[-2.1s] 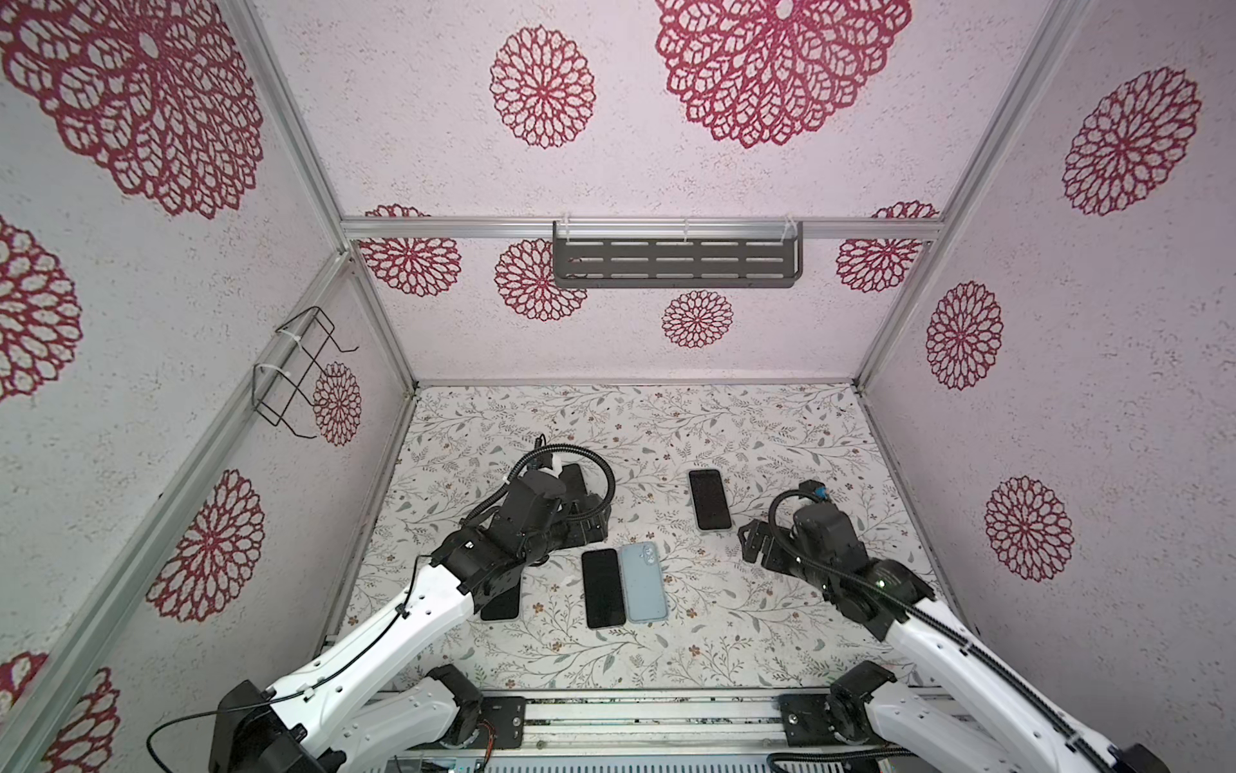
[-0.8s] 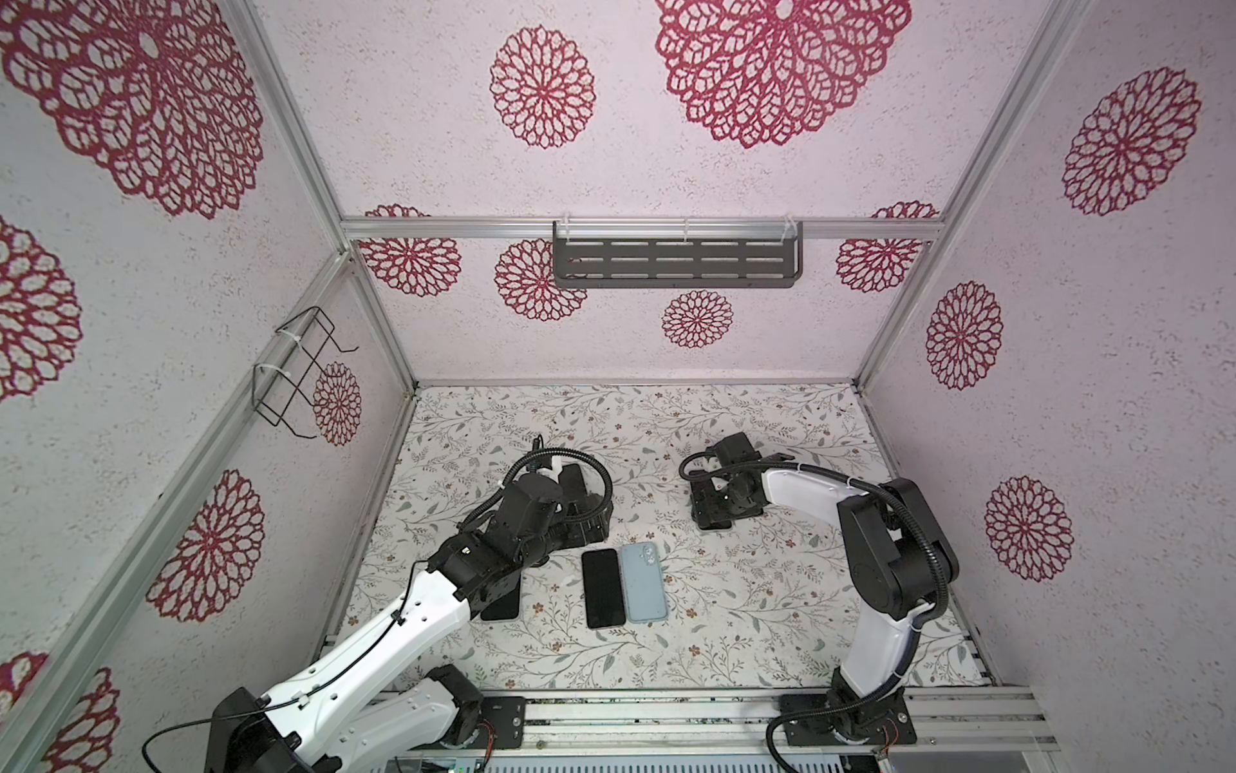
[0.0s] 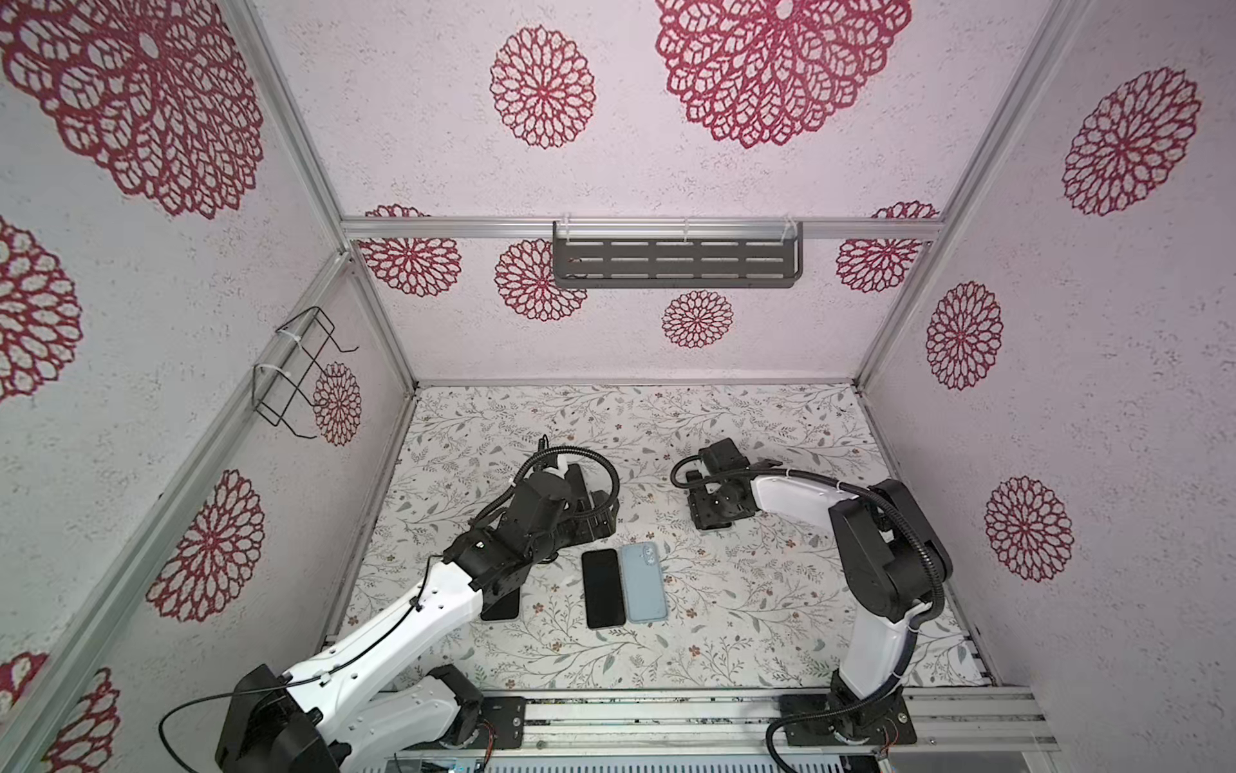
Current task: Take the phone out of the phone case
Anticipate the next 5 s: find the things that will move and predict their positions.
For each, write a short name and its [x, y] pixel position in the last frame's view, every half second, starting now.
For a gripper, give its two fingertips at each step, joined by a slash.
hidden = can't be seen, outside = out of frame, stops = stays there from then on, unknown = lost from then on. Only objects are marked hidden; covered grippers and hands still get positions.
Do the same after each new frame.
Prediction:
black phone: [709, 499] [704, 502] [696, 504] [687, 504] [686, 509] [685, 511] [668, 474] [647, 411] [649, 392] [651, 398] [653, 403]
light blue phone case: [709, 499] [704, 502] [696, 504] [687, 504] [686, 509] [685, 511] [668, 474] [647, 411] [649, 392] [651, 398] [653, 403]
robot's left gripper: [573, 515]/[617, 505] [608, 512]/[646, 495] [644, 514]/[673, 492] [666, 505]/[682, 487] [672, 501]/[679, 493] [673, 501]/[676, 498] [655, 470]/[658, 467] [622, 396]/[625, 393] [630, 382]/[632, 379] [633, 391]/[634, 388] [633, 401]/[634, 398]
robot's right gripper: [694, 516]/[726, 509] [698, 529]/[730, 523] [686, 524]/[714, 518] [677, 525]/[702, 520] [677, 529]/[701, 523] [685, 527]/[701, 523] [692, 515]/[716, 507] [720, 495]/[723, 491] [706, 487]/[700, 479] [699, 470]/[693, 463] [683, 453]/[678, 451]

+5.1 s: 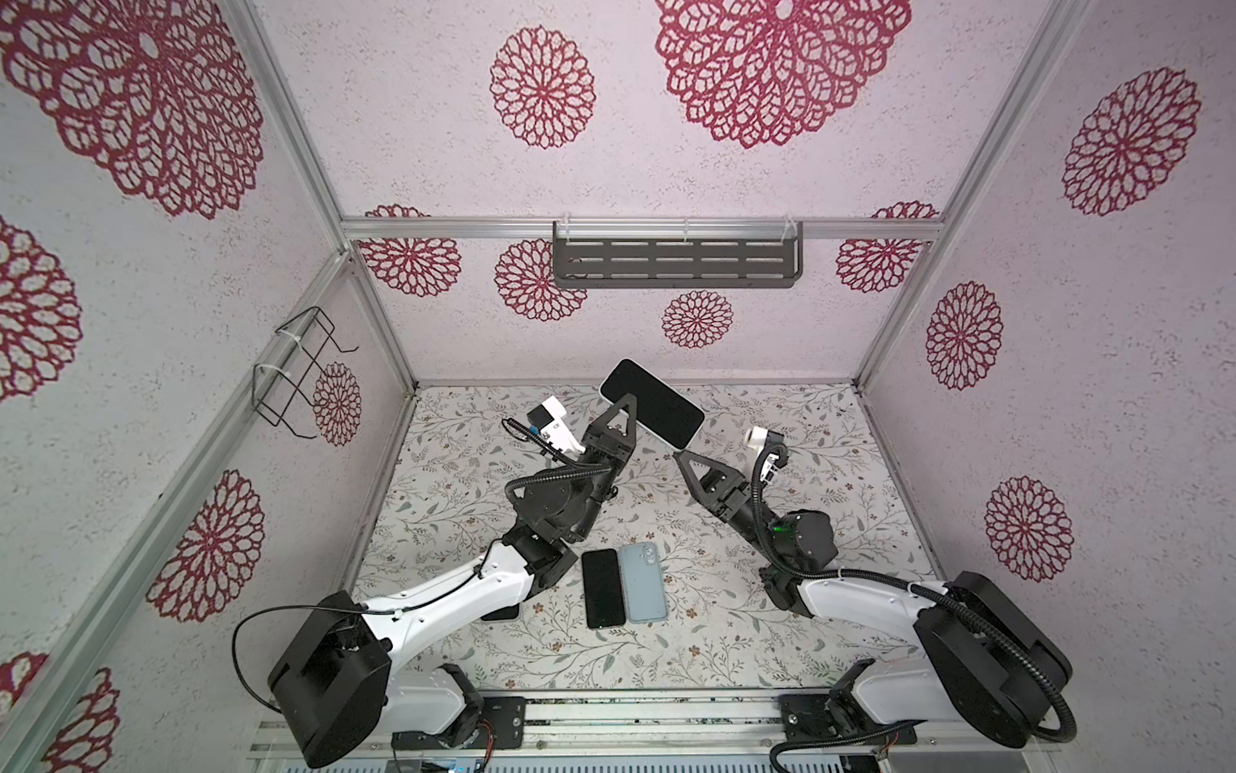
black phone: [653, 404] [654, 403] [661, 403] [671, 408] [670, 411] [667, 417] [670, 433] [673, 446] stops
light blue phone case: [653, 404] [654, 403] [661, 403] [671, 408] [670, 411] [667, 417] [670, 433] [673, 446] stops
robot's left gripper: [633, 400]/[634, 397] [633, 401]/[634, 399] [639, 397]/[641, 394] [653, 396]/[654, 392] [655, 402]/[656, 398] [648, 392]/[650, 390] [662, 416]/[665, 417] [667, 421]/[670, 423] stops
robot's right gripper: [683, 454]/[677, 451] [680, 448]/[677, 447] [682, 450]/[681, 449] [685, 453]/[686, 451] [693, 487]/[708, 476] [706, 492]/[720, 468] [698, 513]/[701, 491] [692, 507]/[693, 490] [688, 506]/[688, 494] [683, 508]/[682, 501] [682, 508]/[681, 503]

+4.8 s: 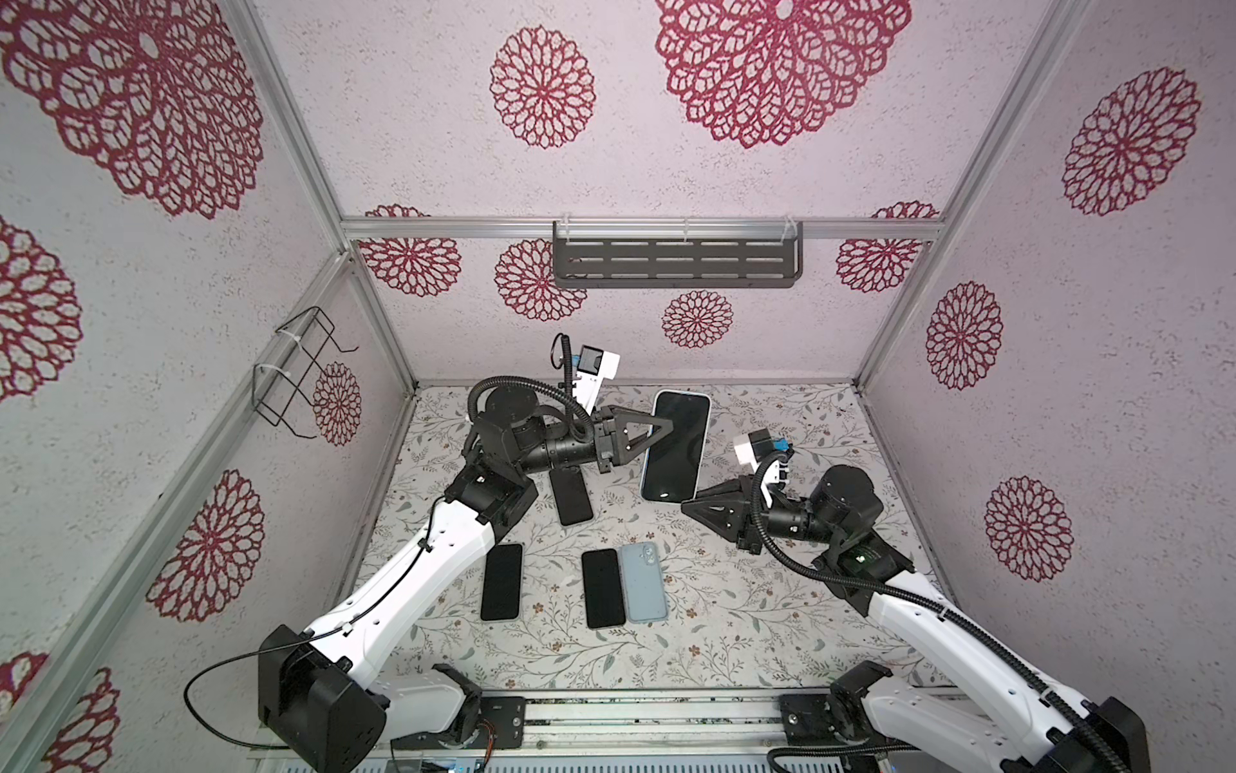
robot's left gripper: [669, 423]/[671, 425] [669, 425]/[671, 427] [676, 414]/[677, 415] [687, 426]/[688, 425] [678, 413]/[679, 411] [673, 423]/[675, 422] [674, 424]/[675, 424] [675, 424]/[677, 425] [685, 418]/[687, 418] [695, 413]/[696, 411] [686, 399]/[688, 397]
robot's right gripper: [683, 507]/[682, 501] [680, 509]/[679, 505] [687, 498]/[688, 492] [709, 510]/[718, 493] [715, 491]/[724, 475] [702, 498]/[704, 484] [697, 502]/[698, 494] [695, 502]/[695, 499] [694, 505]/[695, 499] [689, 491]/[689, 489] [711, 507]/[722, 483]

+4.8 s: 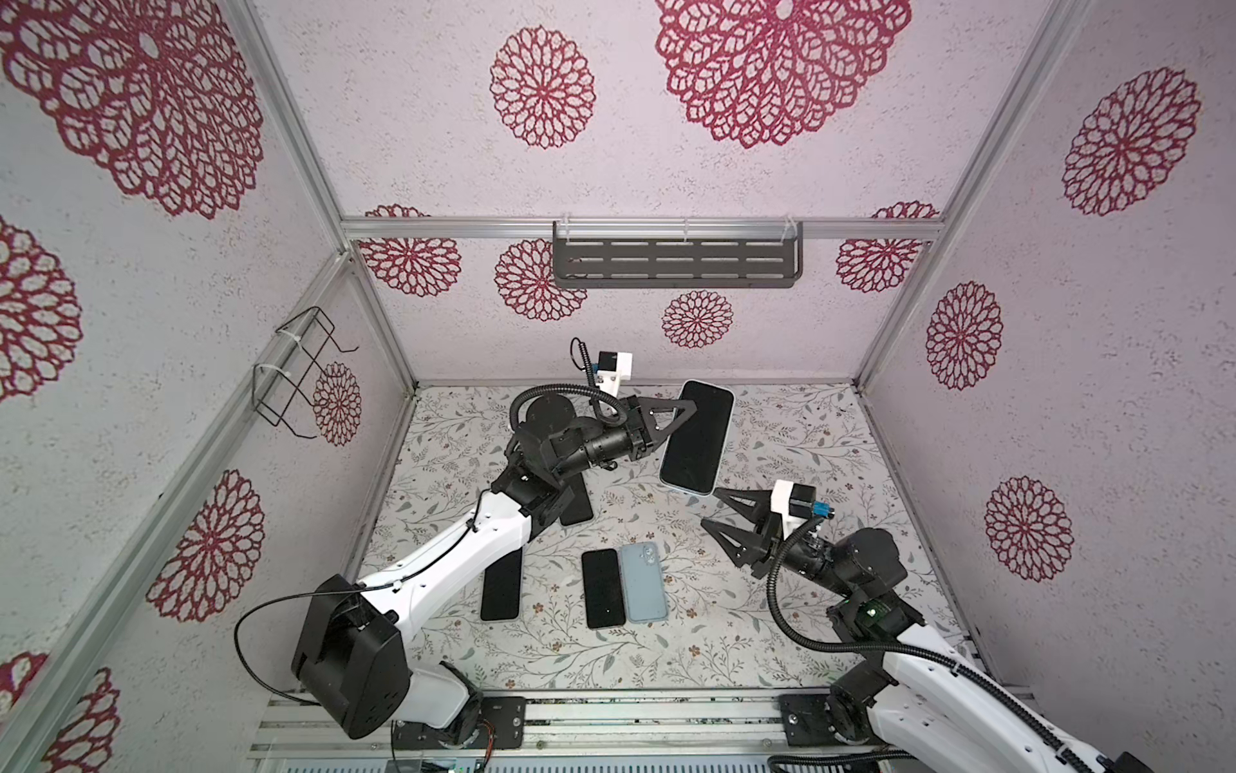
black phone: [697, 437] [690, 431] [685, 426] [685, 425] [688, 424] [688, 431] [688, 447] [703, 494] [713, 531] [716, 551] hidden
light blue phone case: [697, 439] [690, 433] [685, 428] [685, 426] [688, 424] [688, 431] [688, 449] [703, 497] [713, 535] [716, 555] hidden
robot's left gripper: [691, 408]/[692, 405] [679, 400]/[681, 399] [678, 400]/[679, 398] [677, 398]/[679, 397] [676, 392]/[677, 391] [680, 400]/[682, 399] [679, 416]/[680, 415] [699, 474]/[705, 469] [695, 507]/[715, 493] [687, 510]/[727, 513] [693, 551]/[728, 587]
robot's right gripper: [703, 520]/[715, 491] [707, 491]/[712, 475] [705, 485]/[708, 470] [703, 483]/[705, 469] [696, 477]/[698, 465] [692, 479]/[693, 468] [695, 479]/[695, 477] [714, 525]/[714, 524] [723, 559]/[724, 560] [727, 577]/[729, 578] [725, 585]/[727, 586]

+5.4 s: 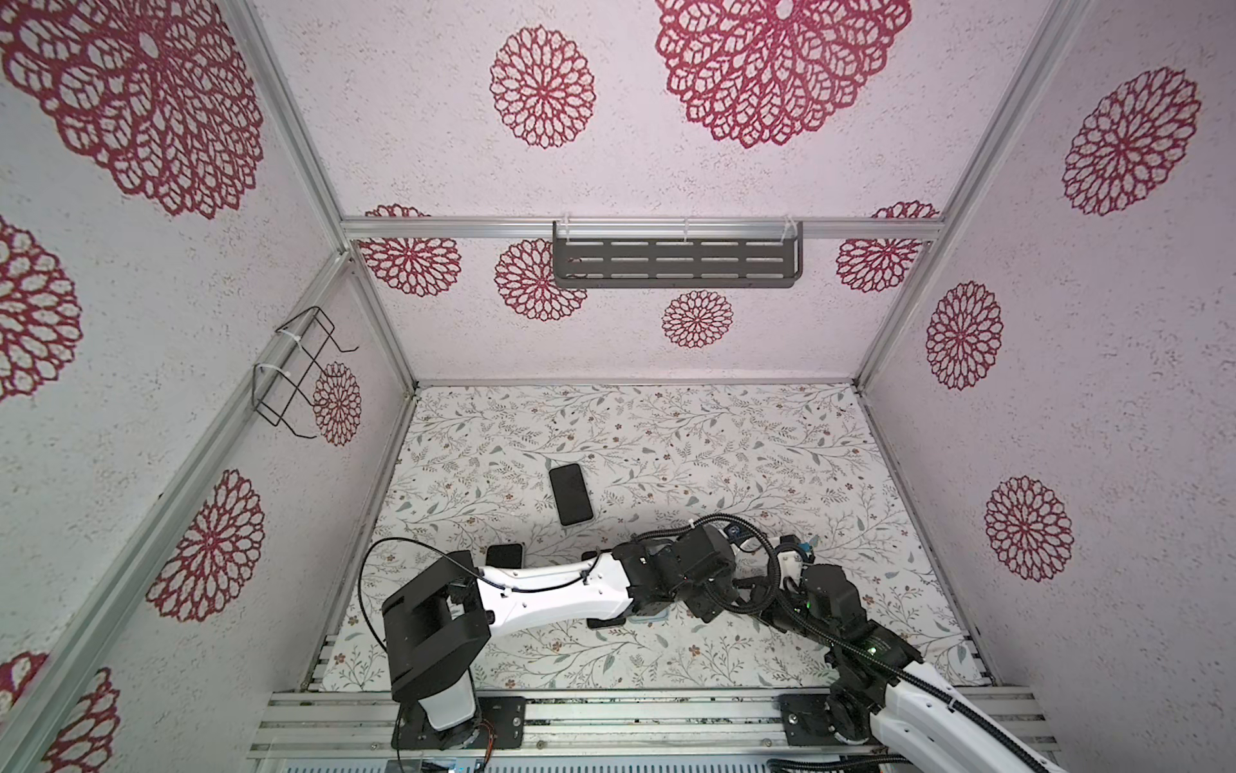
black phone: hidden hidden hidden hidden [691, 555] [686, 562] [697, 566] [710, 571] [709, 572] [729, 567] [718, 563]
light blue phone case: hidden hidden hidden hidden [726, 556] [733, 561] [736, 564] [737, 567] [744, 571] [766, 569] [763, 562]
robot's left gripper: [699, 556]/[729, 593] [713, 568]/[732, 594] [720, 578]/[725, 585] [709, 569]/[713, 573] [685, 564]/[689, 567] [691, 575]/[694, 578] [699, 585]/[702, 588] [705, 596]/[711, 602] [700, 599]/[722, 619] [643, 546]/[690, 563] [600, 525]/[652, 534]
robot's right gripper: [724, 585]/[726, 587] [725, 587]/[727, 589] [725, 583]/[727, 585] [725, 583]/[727, 584] [738, 596]/[740, 598] [743, 592]/[746, 593] [746, 593]/[749, 594] [747, 597]/[750, 598] [755, 603]/[758, 605] [777, 596]/[780, 598] [749, 576]/[753, 577]

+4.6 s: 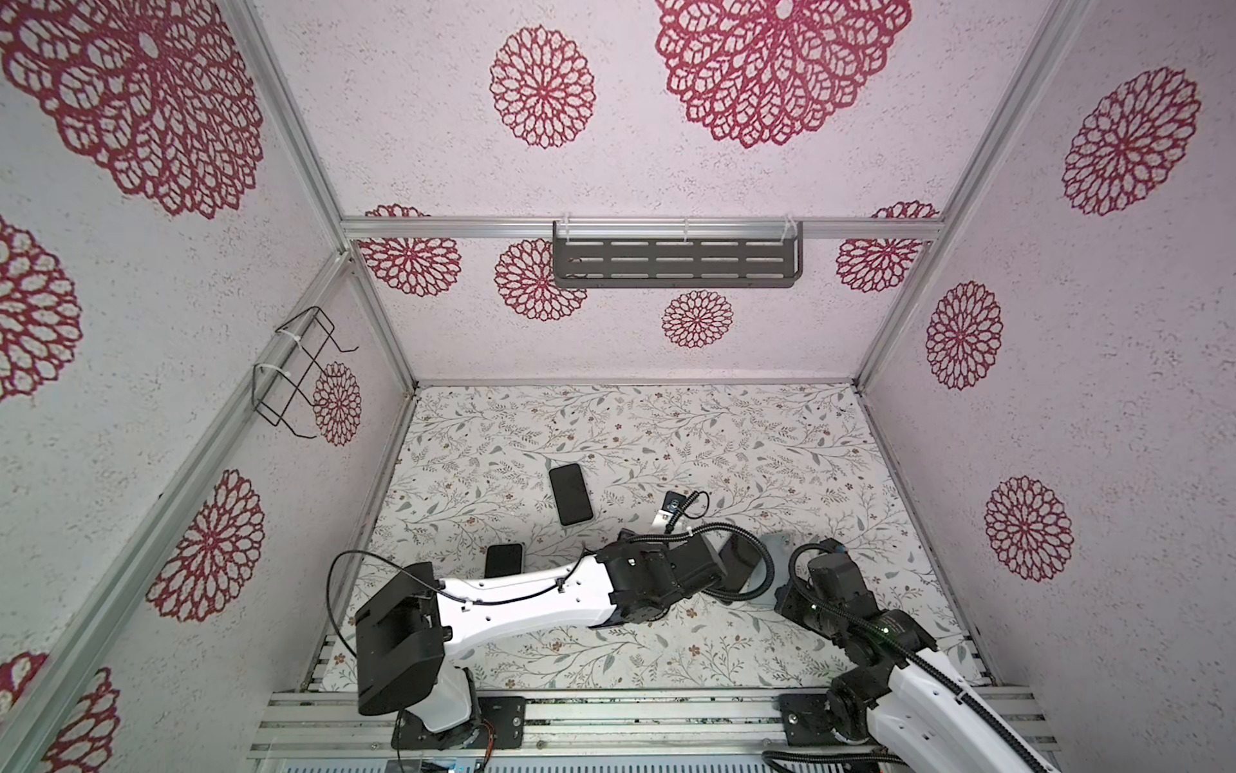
black phone: [734, 566] [715, 563] [700, 560] [691, 560] [674, 567] [656, 574] [646, 578] [643, 580] stops
light blue phone case: [771, 568] [761, 561] [747, 557] [728, 557] [710, 563] [693, 574] [684, 580] [682, 582] [677, 580] stops
black phone: [603, 587] [603, 587] [603, 587] [603, 587] [596, 589] [579, 596] [568, 598] [564, 599] stops
light blue phone case: hidden hidden [643, 582] [643, 582] [635, 583] [618, 588] [608, 592] [605, 593] stops
robot's left gripper: [634, 540]/[683, 556] [593, 524]/[646, 532] [571, 520]/[626, 523] [543, 514]/[599, 510] [535, 517]/[591, 513] [536, 520]/[591, 517] [522, 530]/[577, 522] [480, 563]/[534, 544] [462, 579]/[515, 558] [463, 593]/[514, 576] [472, 607]/[522, 591]
robot's right gripper: [777, 595]/[781, 597] [745, 572]/[749, 572] [766, 569]/[770, 569] [740, 575]/[744, 575] [723, 583]/[726, 582] [707, 597]/[710, 596] [695, 607]/[698, 607] [697, 607]/[700, 608] [692, 605]/[695, 605] [674, 600]/[696, 602] [684, 601]/[724, 604]

